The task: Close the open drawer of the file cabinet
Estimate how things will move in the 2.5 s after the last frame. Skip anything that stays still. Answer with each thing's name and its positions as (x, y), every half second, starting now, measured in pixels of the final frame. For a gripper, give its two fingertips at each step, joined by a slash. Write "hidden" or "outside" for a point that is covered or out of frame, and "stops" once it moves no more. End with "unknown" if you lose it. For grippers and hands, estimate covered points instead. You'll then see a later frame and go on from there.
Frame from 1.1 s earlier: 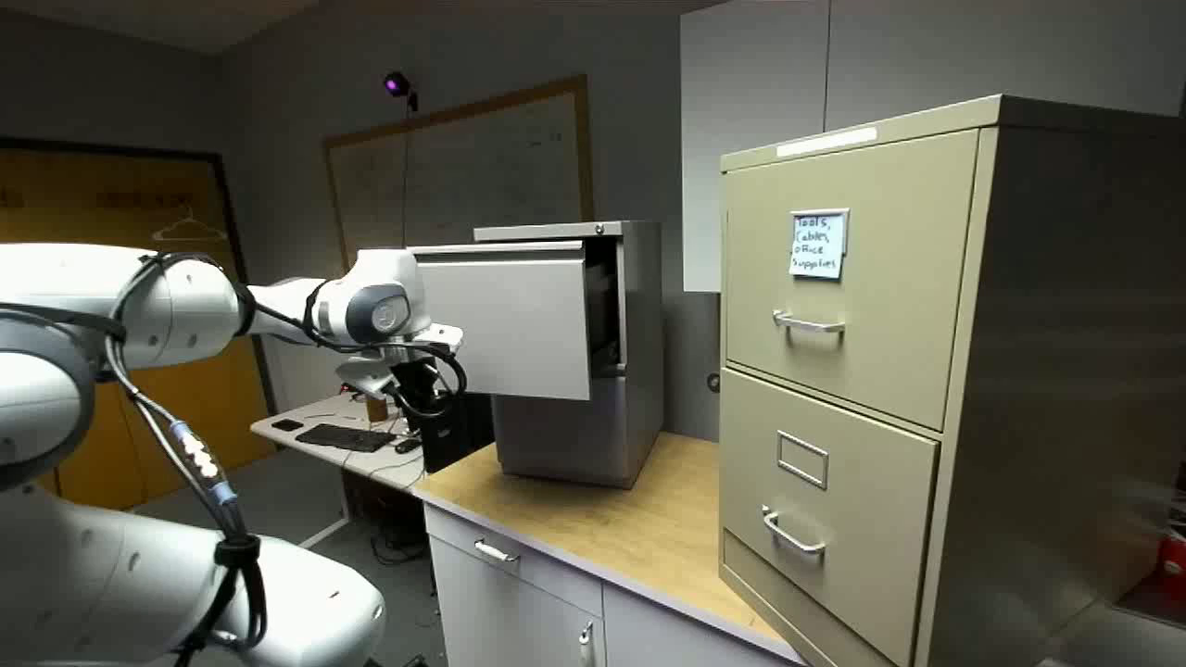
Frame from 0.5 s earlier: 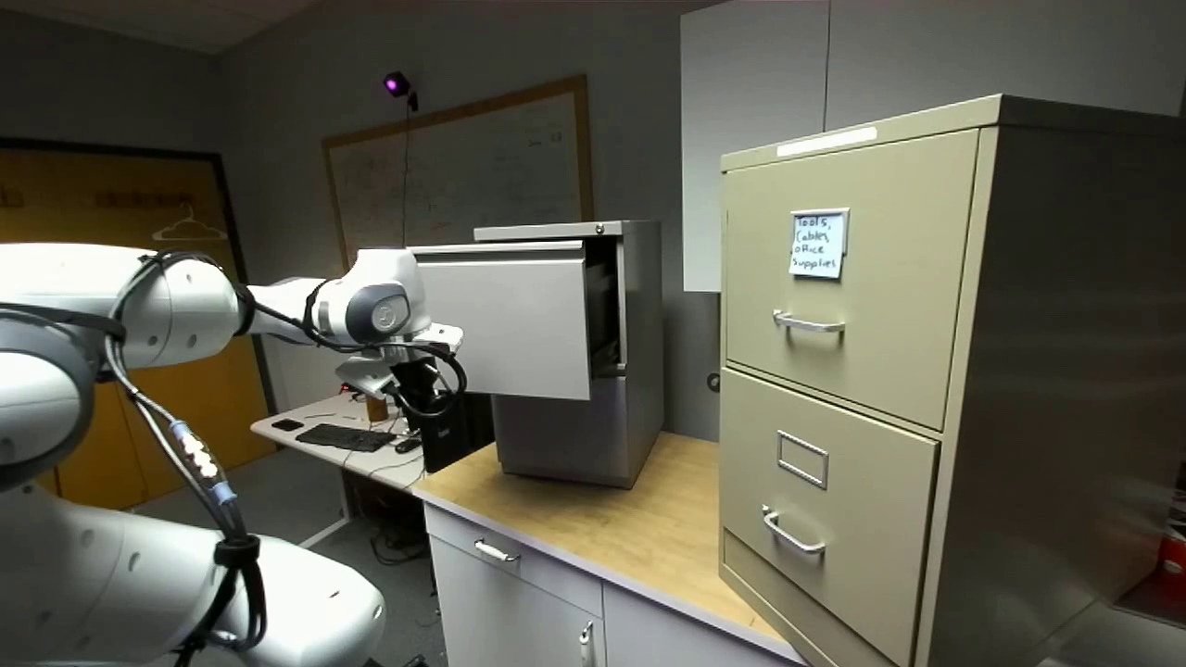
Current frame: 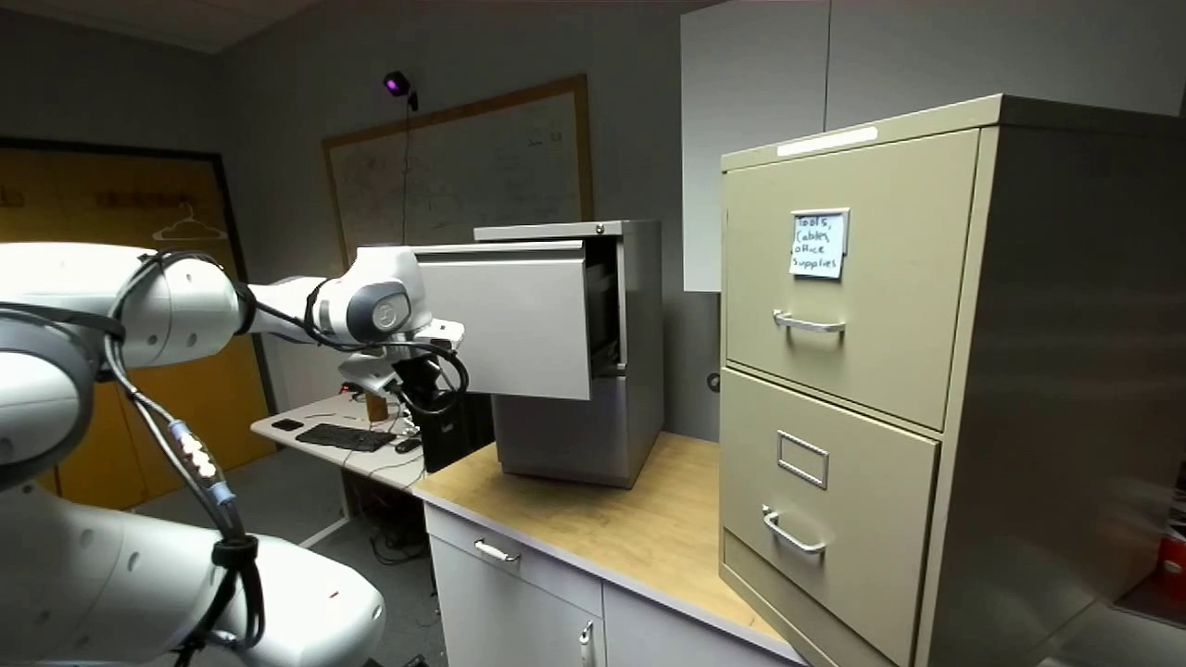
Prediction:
gray file cabinet drawer: (513, 319) (514, 318) (515, 317) (516, 316) (530, 309) (546, 306)
robot gripper: (448, 406)/(430, 409) (455, 368)/(437, 373) (461, 331)/(444, 336) (468, 296)/(452, 302) (487, 289)/(473, 295) (505, 280)/(492, 286)

